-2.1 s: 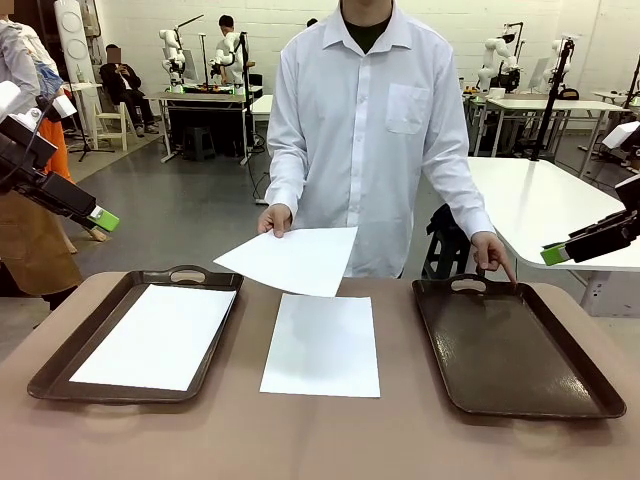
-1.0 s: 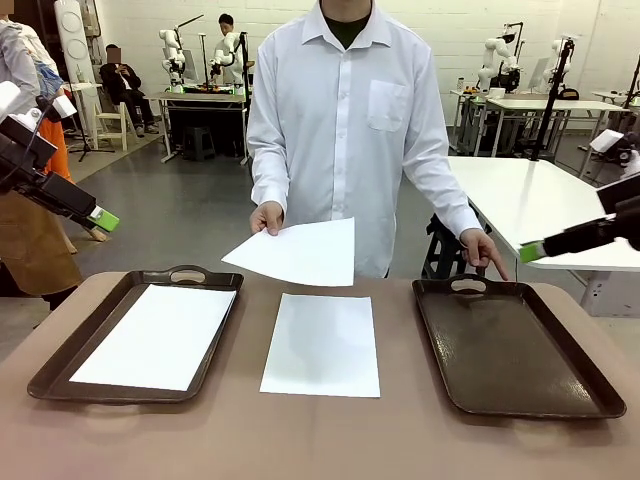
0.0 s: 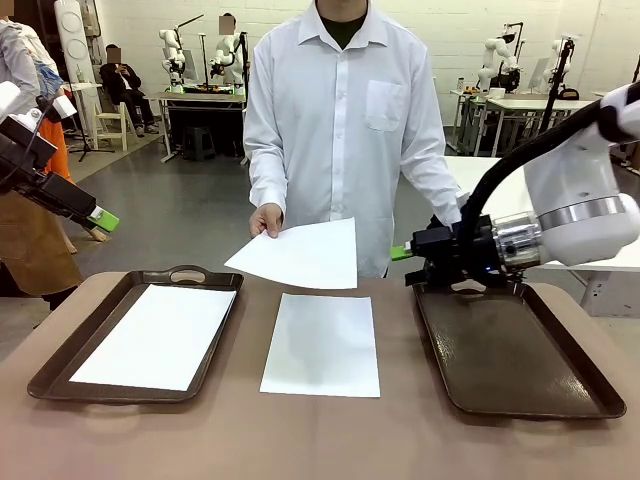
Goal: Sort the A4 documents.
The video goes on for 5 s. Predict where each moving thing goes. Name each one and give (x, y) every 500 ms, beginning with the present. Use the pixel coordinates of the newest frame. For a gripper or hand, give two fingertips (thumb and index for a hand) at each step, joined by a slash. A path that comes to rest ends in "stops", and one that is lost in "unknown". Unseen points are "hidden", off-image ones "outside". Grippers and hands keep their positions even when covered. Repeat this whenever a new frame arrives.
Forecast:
white A4 sheet: (302, 255) (303, 257) (305, 257) (306, 256) (305, 255) (304, 256) (304, 256) (304, 254) (302, 258) (303, 260) (310, 270)
hand on the left: (274, 237)/(267, 239) (275, 239)/(268, 241) (276, 239)/(269, 241) (277, 238)/(270, 240) (276, 237)/(270, 240) (275, 237)/(269, 240) (275, 237)/(269, 240) (276, 237)/(269, 240) (271, 237)/(266, 241) (267, 241)/(281, 238) (262, 257)/(273, 257)
robot's right gripper: (409, 277)/(395, 253) (385, 262)/(376, 233) (366, 274)/(359, 239) (353, 270)/(346, 233) (343, 274)/(337, 238) (336, 266)/(332, 247) (333, 260)/(332, 252) stops

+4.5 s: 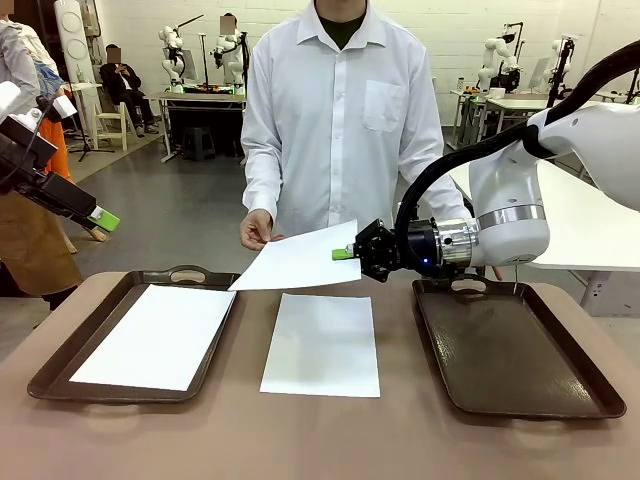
white A4 sheet: (303, 260) (310, 270) (316, 280) (390, 297) (452, 312) (466, 322) (481, 332) (493, 341) (499, 339) stops
hand on the left: (267, 241)/(281, 238) (262, 257)/(273, 257) (258, 274)/(265, 276) stops
robot's right gripper: (333, 256)/(333, 255) (333, 256)/(333, 255) (334, 256)/(334, 255) (383, 269)/(383, 268) (467, 278)/(467, 278) (491, 287)/(491, 287) (503, 317)/(503, 317) (517, 326)/(517, 326) (524, 326)/(524, 326) (525, 331)/(525, 331) (527, 338)/(527, 338)

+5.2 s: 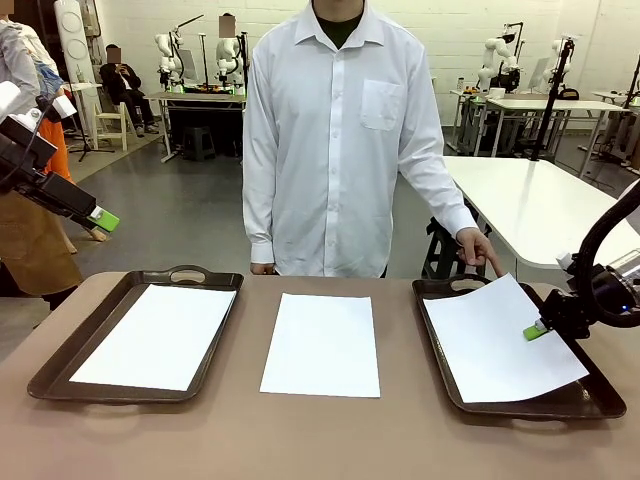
hand on the right: (471, 264)/(502, 278) (472, 264)/(503, 279) (477, 262)/(507, 276) (426, 266)/(441, 277) (389, 271)/(395, 278) stops
robot's right gripper: (528, 339)/(526, 336) (535, 349)/(524, 334) (570, 345)/(543, 324) (579, 331)/(549, 310) (580, 333)/(549, 313) (580, 333)/(549, 313) (606, 303)/(580, 299) (604, 221)/(589, 239) (595, 182)/(588, 197) (575, 201)/(574, 207) (577, 203)/(576, 210)

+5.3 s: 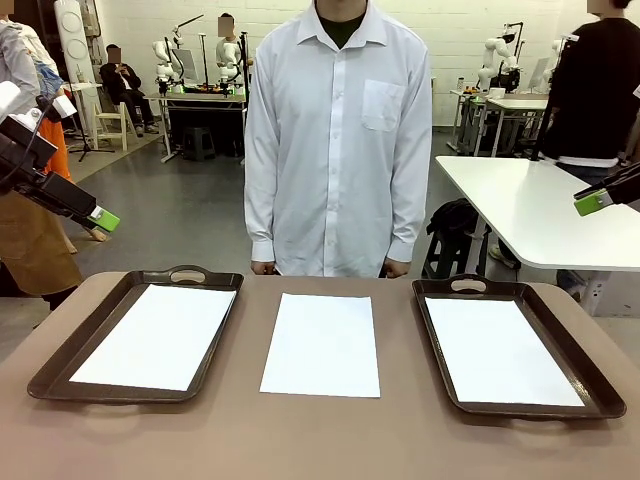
white A4 sheet: (323, 344) (323, 344) (323, 344) (323, 344) (326, 328) (332, 301) (348, 245) (332, 244) (325, 239) (331, 241) (337, 243)
hand on the left: (261, 274)/(268, 276) (263, 275)/(270, 277) (274, 284)/(274, 286) (288, 296)/(279, 297) (291, 285)/(283, 289) (286, 259)/(286, 266) (303, 233)/(304, 240) (305, 228)/(298, 235) (298, 229)/(288, 234) (301, 230)/(291, 235) (304, 230)/(295, 235)
hand on the right: (386, 270)/(391, 278) (388, 271)/(393, 279) (390, 272)/(395, 280) (393, 273)/(398, 281) (386, 265)/(388, 276) (374, 250)/(370, 265) (371, 232)/(382, 239) (372, 232)/(383, 238) (364, 229)/(376, 235) (369, 229)/(380, 236) (399, 236)/(411, 247)

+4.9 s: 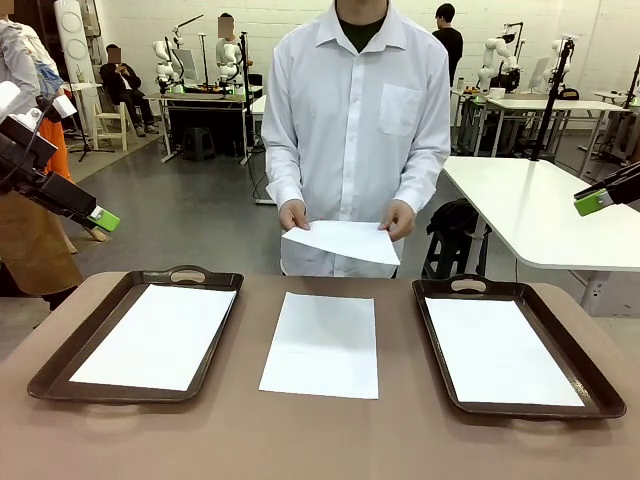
white A4 sheet: (344, 240) (311, 253) (309, 249) (306, 246) (301, 244) (300, 244) (303, 245) (305, 246) (309, 247) (313, 244) (319, 245)
hand on the left: (307, 229)/(298, 234) (290, 235)/(281, 238) (286, 233)/(277, 236) (281, 231)/(272, 234) (276, 229)/(267, 233) (275, 228)/(266, 232) (277, 229)/(268, 233) (279, 230)/(270, 234) (281, 230)/(272, 234) stops
hand on the right: (379, 229)/(386, 239) (478, 263)/(509, 279) (474, 259)/(505, 275) (468, 254)/(499, 271) (460, 252)/(490, 268) stops
robot's right gripper: (579, 203)/(577, 210) (579, 203)/(577, 210) (579, 203)/(577, 210) (579, 203)/(577, 210) (553, 210)/(553, 212) (477, 214)/(487, 198) (428, 238)/(442, 212) (411, 253)/(416, 220) (389, 264)/(392, 227) (375, 268)/(375, 232) (364, 264)/(361, 231)

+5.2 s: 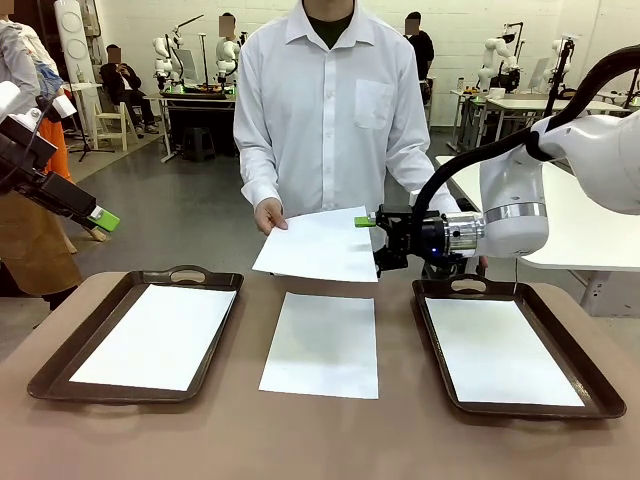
white A4 sheet: (321, 246) (319, 249) (318, 252) (316, 254) (316, 256) (316, 259) (327, 265) (326, 264) (330, 264) (362, 272) (434, 288)
hand on the left: (286, 228)/(276, 234) (284, 230)/(275, 235) (284, 231)/(275, 236) (283, 233)/(275, 237) (282, 233)/(283, 233) (281, 234)/(292, 227) (284, 266)/(279, 274) (258, 274)/(266, 276) stops
robot's right gripper: (358, 256)/(357, 223) (342, 257)/(342, 224) (337, 258)/(339, 232) (338, 254)/(338, 244) (338, 248)/(338, 248) (339, 245)/(339, 245) (339, 247)/(339, 247) (339, 247)/(339, 247) (339, 247)/(339, 247) (365, 260)/(365, 260) (443, 273)/(443, 273)

